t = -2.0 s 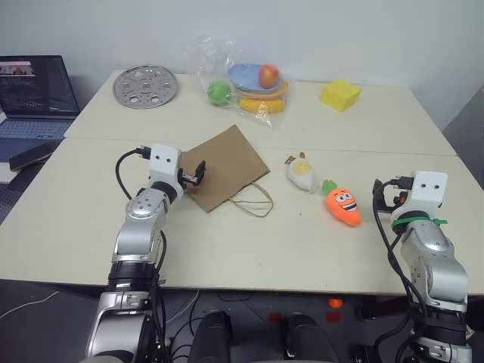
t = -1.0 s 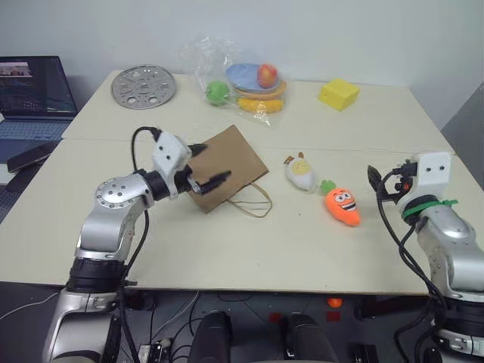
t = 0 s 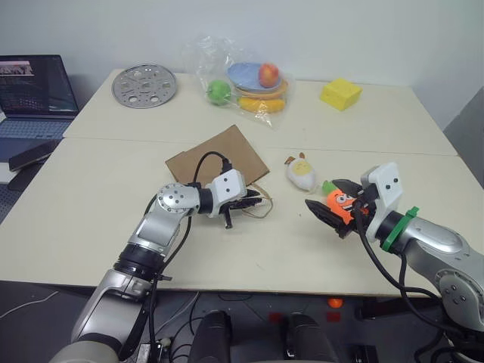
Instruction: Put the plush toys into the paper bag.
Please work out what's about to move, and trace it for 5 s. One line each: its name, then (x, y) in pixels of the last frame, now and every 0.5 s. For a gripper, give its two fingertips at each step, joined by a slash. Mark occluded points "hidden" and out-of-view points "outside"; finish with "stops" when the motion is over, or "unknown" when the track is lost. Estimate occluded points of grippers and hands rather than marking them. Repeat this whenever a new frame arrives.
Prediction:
brown paper bag: (219, 168) (221, 168) (226, 171) (226, 171) (223, 155) (225, 148) (225, 150) (231, 151) stops
orange carrot plush toy: (342, 204) (341, 204) (339, 203) (337, 203) (337, 203) (337, 203) (337, 203) (337, 203) (334, 201) (334, 200) (320, 191)
left gripper: (262, 200)/(260, 194) (261, 170)/(257, 166) (259, 143)/(255, 138) (249, 124)/(244, 118) (207, 49)/(203, 44) (207, 43)/(203, 38) (227, 92)/(223, 87) (237, 103)/(232, 98) (245, 110)/(241, 105) stops
right gripper: (305, 200)/(332, 181) (295, 195)/(319, 178) (261, 180)/(269, 174) (241, 186)/(246, 181) (241, 188)/(246, 183) (242, 184)/(248, 179) (234, 169)/(241, 166) (278, 141)/(292, 132) (324, 203)/(355, 197) (327, 213)/(354, 206) (325, 203)/(338, 200)

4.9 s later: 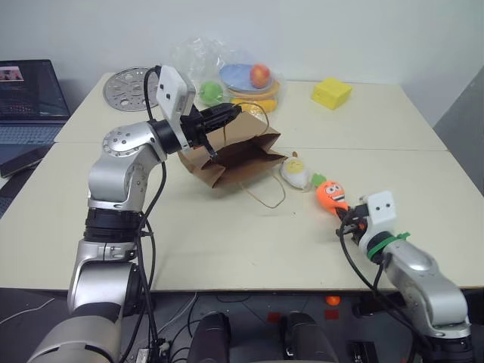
orange carrot plush toy: (331, 196) (275, 171) (236, 160) (229, 163) (226, 165) stops
white and yellow egg plush toy: (294, 172) (294, 172) (294, 172) (294, 172) (294, 172) (294, 172) (296, 169) (309, 175) (269, 169) (249, 156) (247, 157)
left gripper: (241, 109)/(237, 104) (243, 109)/(239, 104) (248, 113)/(244, 109) (249, 115)/(245, 111) (247, 114)/(243, 109) (247, 113)/(243, 109) (244, 113)/(240, 108) (244, 113)/(240, 108) (245, 114)/(241, 110) stops
right gripper: (336, 208)/(349, 205) (283, 183)/(295, 178) (238, 169)/(249, 159) (226, 170)/(240, 156) (254, 175)/(279, 158) (283, 180)/(308, 168) (295, 178)/(309, 172) (315, 184)/(327, 180) (278, 178)/(289, 173) (254, 160)/(262, 153) (248, 160)/(263, 147)

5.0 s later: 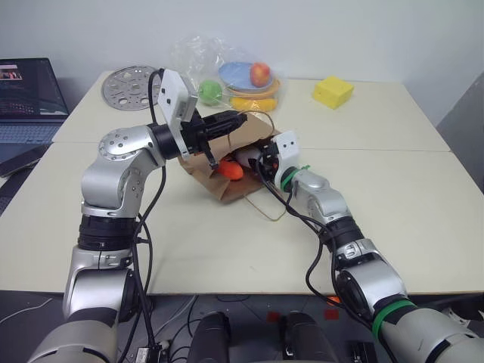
brown paper bag: (230, 157) (228, 158) (231, 157) (230, 158) (229, 169) (229, 184) (230, 182) (230, 181) (234, 178) (252, 172) (303, 184)
orange carrot plush toy: (226, 167) (224, 167) (227, 167) (227, 167) (228, 171) hidden hidden (214, 186) hidden hidden hidden
white and yellow egg plush toy: (247, 157) (245, 161) (247, 161) (247, 159) (244, 152) hidden hidden (235, 169) (236, 169) hidden hidden
left gripper: (247, 117)/(244, 113) (244, 117)/(240, 113) (245, 116)/(241, 111) (243, 110)/(239, 105) (234, 90)/(230, 85) (216, 126)/(208, 120) (222, 160)/(202, 147) (229, 193)/(196, 174) (224, 193)/(205, 183) (228, 179)/(220, 178) (267, 177)/(262, 173)
right gripper: (248, 160)/(263, 147) (247, 198)/(271, 178) (249, 221)/(265, 202) (263, 194)/(269, 190) (250, 160)/(256, 154) (233, 167)/(239, 156) (251, 172)/(259, 150) (269, 178)/(279, 145) (276, 198)/(288, 158) (295, 187)/(310, 149) (345, 170)/(363, 132)

